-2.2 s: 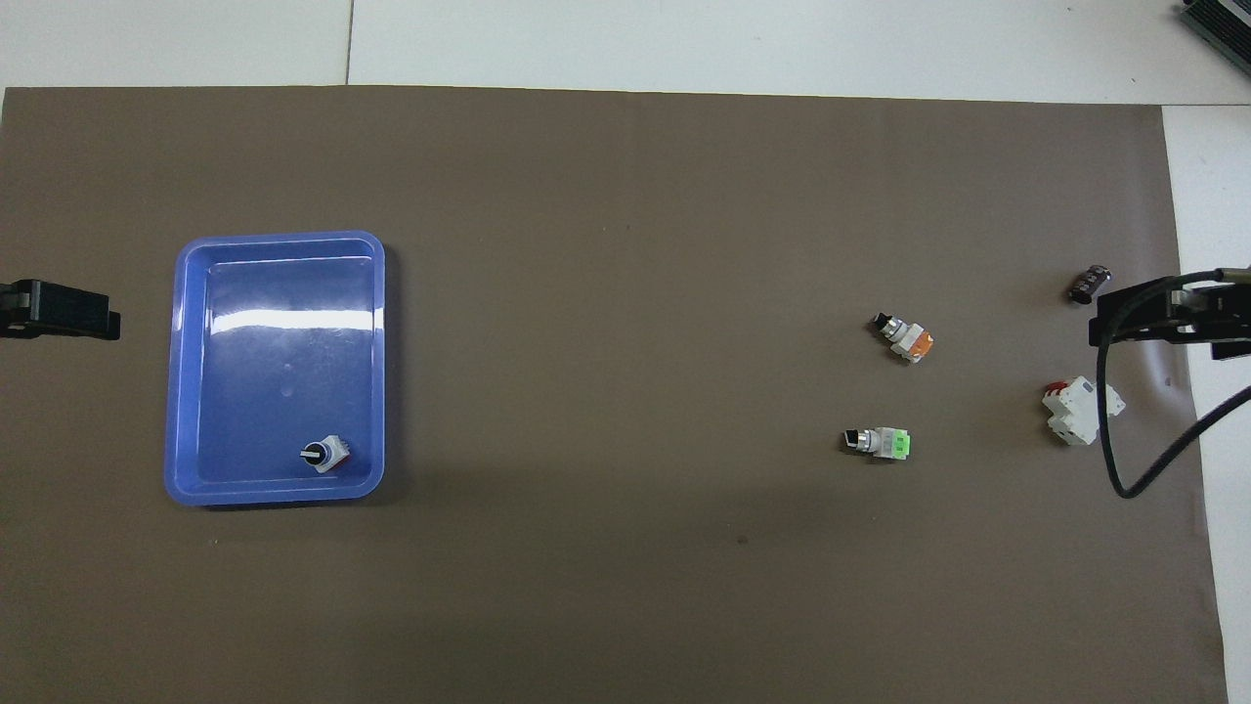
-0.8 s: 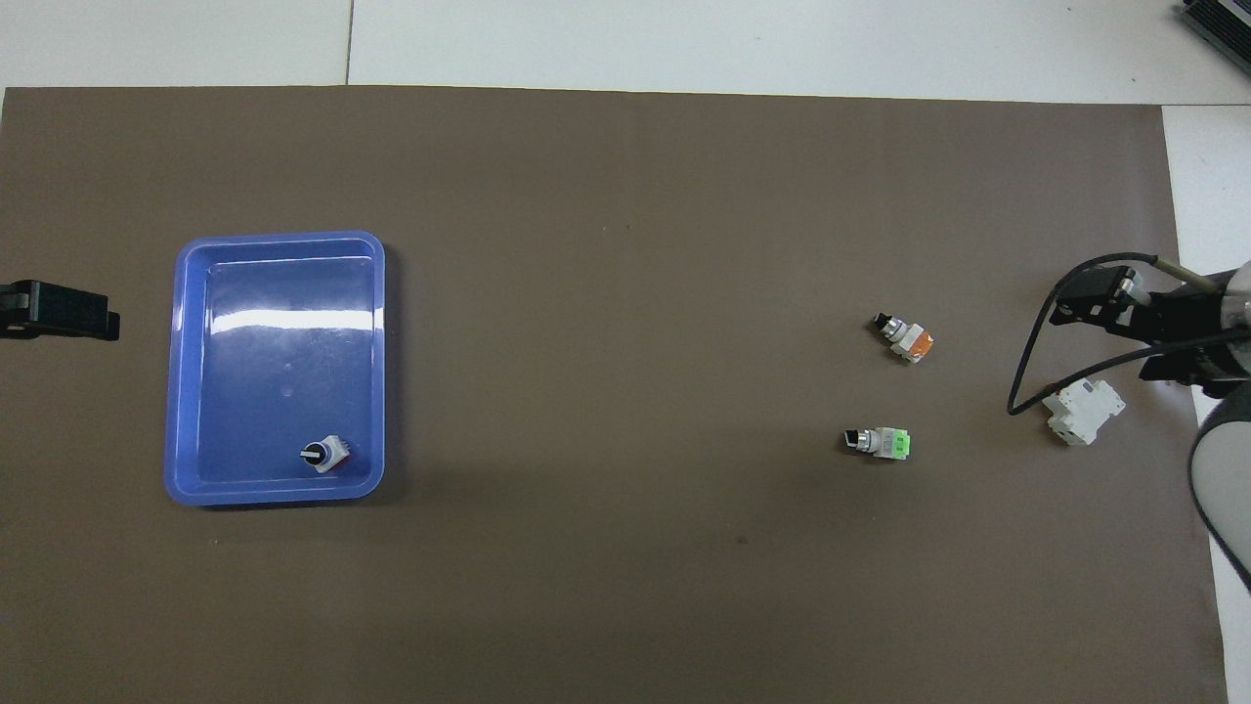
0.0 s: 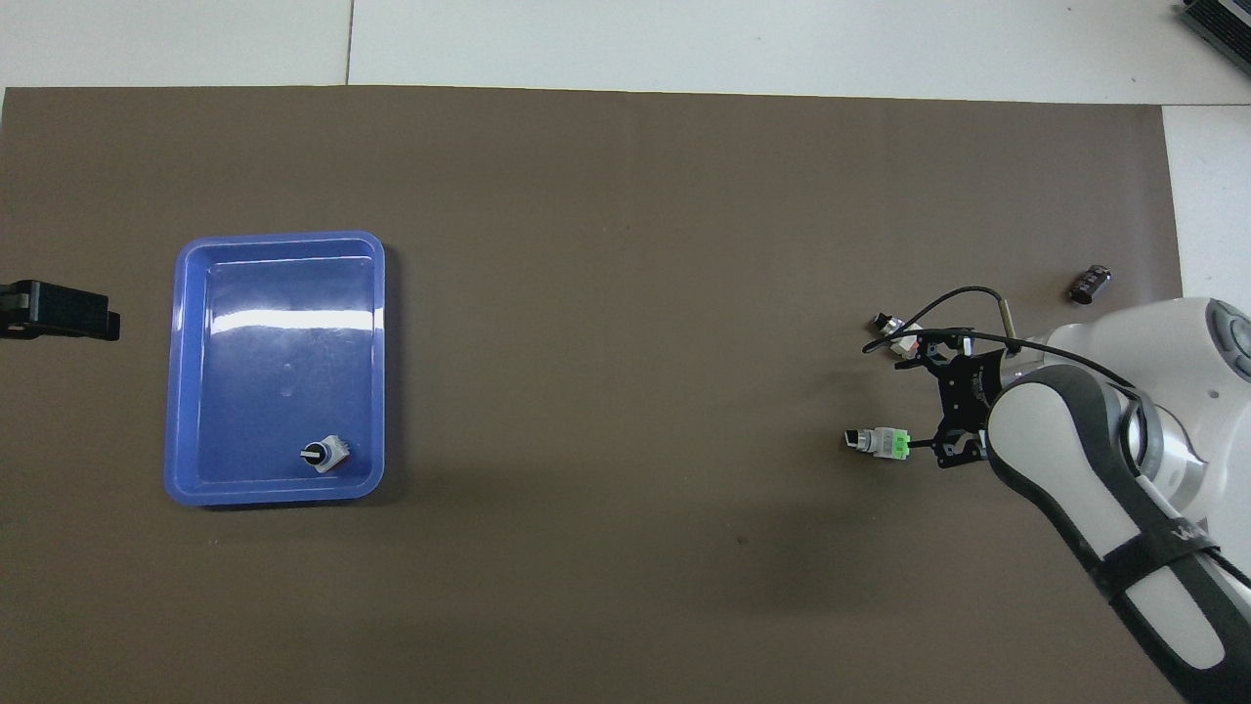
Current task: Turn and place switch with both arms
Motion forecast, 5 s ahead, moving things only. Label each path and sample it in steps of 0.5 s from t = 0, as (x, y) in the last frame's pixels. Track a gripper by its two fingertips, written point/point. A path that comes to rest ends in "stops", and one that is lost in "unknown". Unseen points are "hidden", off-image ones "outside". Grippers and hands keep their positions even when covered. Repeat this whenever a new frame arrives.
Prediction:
grey and green rotary switch with black knob: (878, 444) (878, 444) (878, 444) (880, 448) (806, 418) (702, 392) (577, 389) (495, 394) (474, 409) (465, 417) (465, 417)
robot's left gripper: (106, 326)/outside (106, 326)/outside (106, 326)/outside (105, 326)/outside (105, 326)/outside (105, 326)/outside (106, 331)/outside (145, 356)/(40, 363) (268, 363)/(184, 396) (347, 357)/(281, 421) (437, 386)/(395, 429)
robot's right gripper: (912, 439)/(899, 367) (887, 471)/(878, 402) (888, 476)/(879, 408) (878, 461)/(871, 431) (828, 435)/(823, 402) (686, 410)/(683, 370) (559, 407)/(563, 360) (482, 418)/(492, 370) (461, 436)/(469, 387) (453, 443)/(461, 394) (453, 443)/(461, 394)

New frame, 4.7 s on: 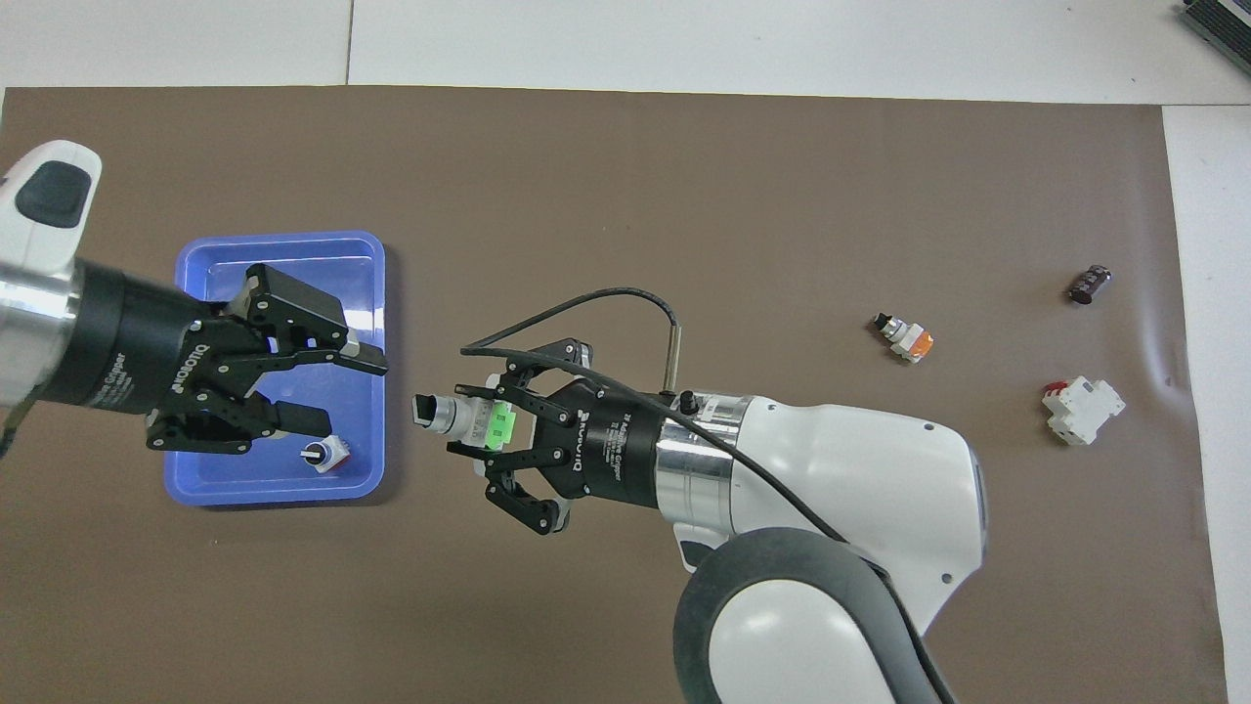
robot's left gripper: (384, 363)/(332, 420) (442, 395)/(406, 432) (436, 403)/(412, 427) (435, 385)/(413, 410) (433, 394)/(411, 418) (430, 395)/(408, 419) (418, 399)/(400, 419) (422, 403)/(406, 420) (428, 408)/(416, 421) stops

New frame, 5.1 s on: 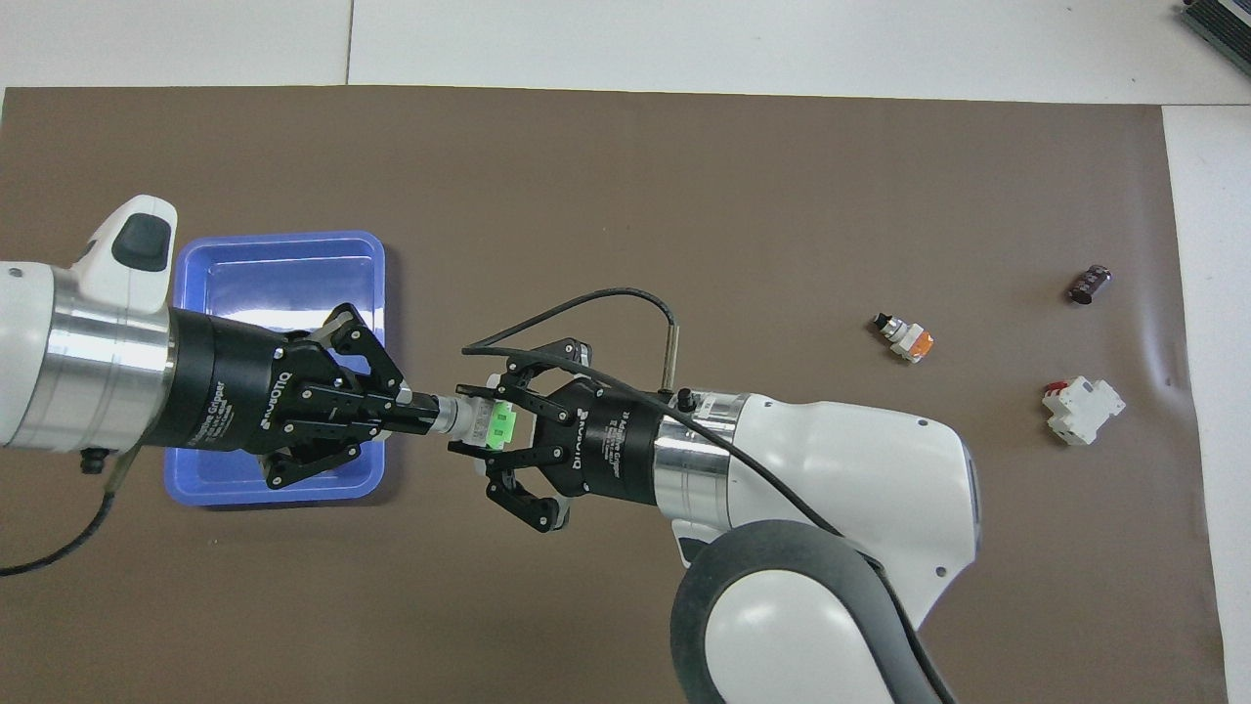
grey and green rotary switch with black knob: (465, 417) (467, 420) (469, 430) (469, 432) (469, 432) (467, 436) (465, 438) (471, 448) (475, 458) (440, 463) (369, 453)
robot's left gripper: (428, 408)/(421, 418) (427, 408)/(424, 420) (428, 415)/(427, 428) (428, 416)/(428, 428) (427, 418)/(428, 430) (426, 420)/(428, 432) (425, 423)/(427, 434) (427, 427)/(429, 438) (439, 447)/(441, 459) (405, 452)/(406, 463) (338, 443)/(337, 453)
robot's right gripper: (454, 443)/(462, 394) (455, 445)/(462, 396) (457, 452)/(463, 404) (457, 454)/(463, 406) (457, 456)/(463, 408) (457, 458)/(463, 410) (455, 460)/(462, 412) (455, 461)/(462, 411) (468, 501)/(467, 391) (531, 520)/(508, 412) (700, 443)/(635, 371)

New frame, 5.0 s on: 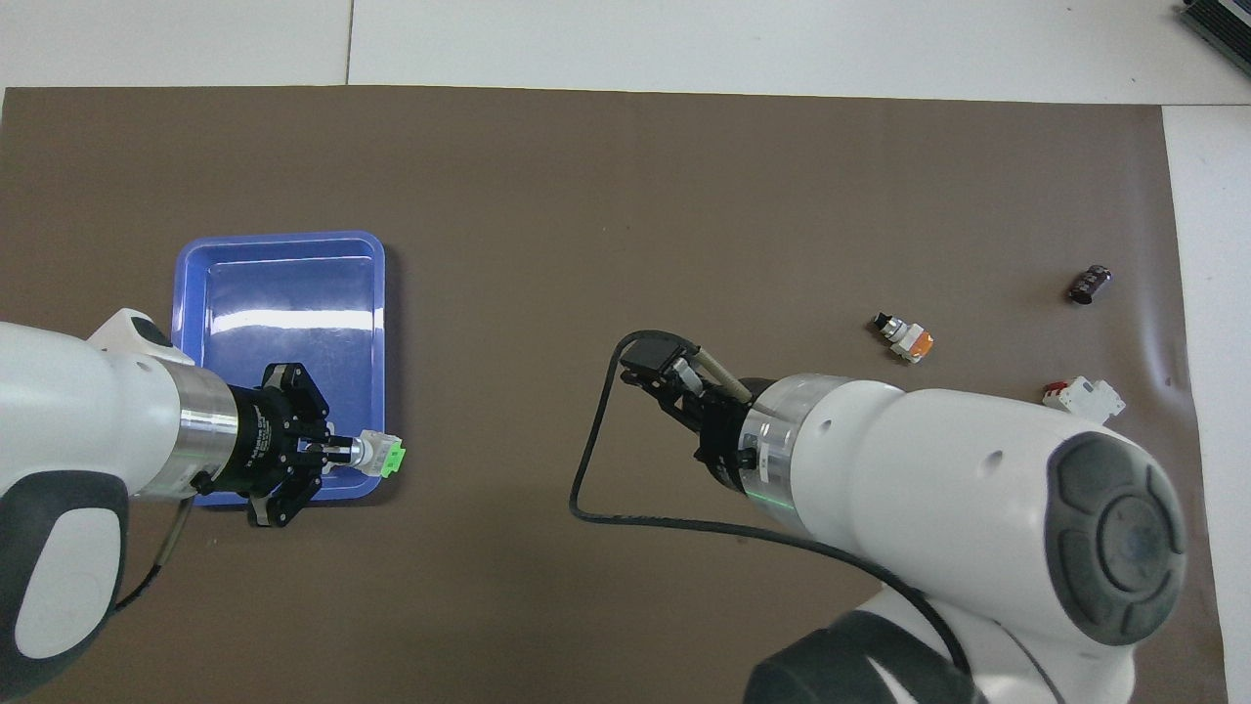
grey and green rotary switch with black knob: (369, 454) (310, 433) (278, 431) (271, 438) stops
robot's left gripper: (339, 444)/(338, 454) (272, 421)/(270, 430) (247, 417)/(245, 425) (244, 430)/(241, 440) (222, 379)/(206, 441) (207, 321)/(146, 387) (135, 276)/(32, 290) (83, 261)/outside (76, 352)/outside (97, 384)/outside (118, 396)/outside
robot's right gripper: (697, 445)/(632, 372) (932, 351)/(847, 307) (1177, 340)/(1066, 317) (1194, 339)/(1080, 321) (1191, 344)/(1078, 326) (1191, 344)/(1078, 326) (1191, 344)/(1078, 326) (1192, 350)/(1078, 336) (1208, 358)/(1094, 349) stops

